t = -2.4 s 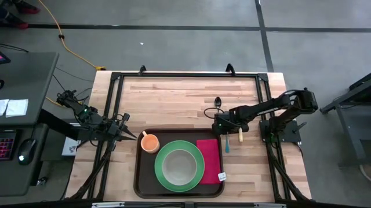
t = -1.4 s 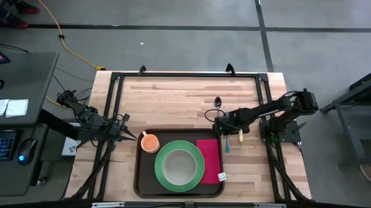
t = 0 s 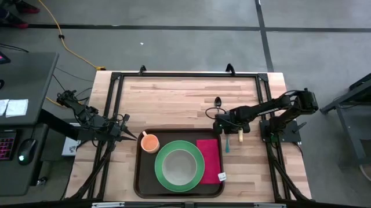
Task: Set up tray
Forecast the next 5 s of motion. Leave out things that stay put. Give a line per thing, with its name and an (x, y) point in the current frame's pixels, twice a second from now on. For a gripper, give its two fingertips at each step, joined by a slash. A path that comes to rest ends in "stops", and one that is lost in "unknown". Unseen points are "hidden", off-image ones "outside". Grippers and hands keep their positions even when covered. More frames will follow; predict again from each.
fork with teal handle: (226, 136) (227, 135) (228, 134) (228, 134) (228, 134) (228, 137) (225, 144) (220, 149) (213, 157) (212, 158) (211, 159)
robot's right gripper: (226, 132)/(227, 132) (226, 132)/(226, 132) (227, 131)/(227, 131) (227, 131)/(227, 131) (228, 132)/(228, 132) (226, 134)/(226, 134) (225, 142)/(225, 142) (219, 144)/(219, 144) (212, 154)/(212, 154) (208, 156)/(208, 156) (209, 156)/(209, 156)

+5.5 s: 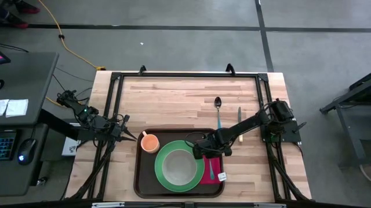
robot's right gripper: (208, 157)/(208, 157) (209, 157)/(209, 157) (208, 159)/(209, 159) (206, 158)/(208, 158) (208, 158)/(209, 158) (210, 155)/(211, 155) (219, 145)/(221, 145) (224, 133)/(226, 133) (232, 126)/(233, 126) (231, 121)/(233, 121) (218, 112)/(220, 111)

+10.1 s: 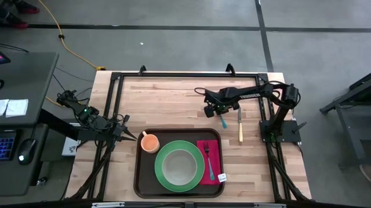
spoon with teal handle: (219, 112) (222, 114) (221, 116) (223, 117) (224, 121) (224, 127) (224, 132) (223, 136) (221, 141) (219, 147) (214, 150)
robot's right gripper: (219, 112)/(219, 112) (221, 114)/(221, 114) (221, 116)/(221, 116) (223, 117)/(223, 117) (223, 121)/(224, 121) (223, 129)/(223, 129) (223, 133)/(224, 133) (222, 136)/(222, 136) (219, 139)/(220, 139) (216, 145)/(216, 145) (212, 148)/(212, 148)

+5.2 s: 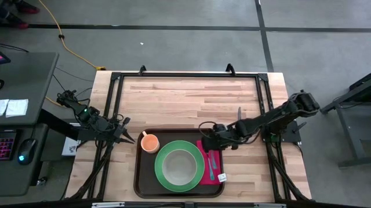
spoon with teal handle: (212, 150) (209, 155) (208, 156) (208, 158) (208, 158) (206, 159) stops
robot's right gripper: (210, 148)/(210, 148) (206, 155)/(206, 155) (203, 156)/(203, 156) stops

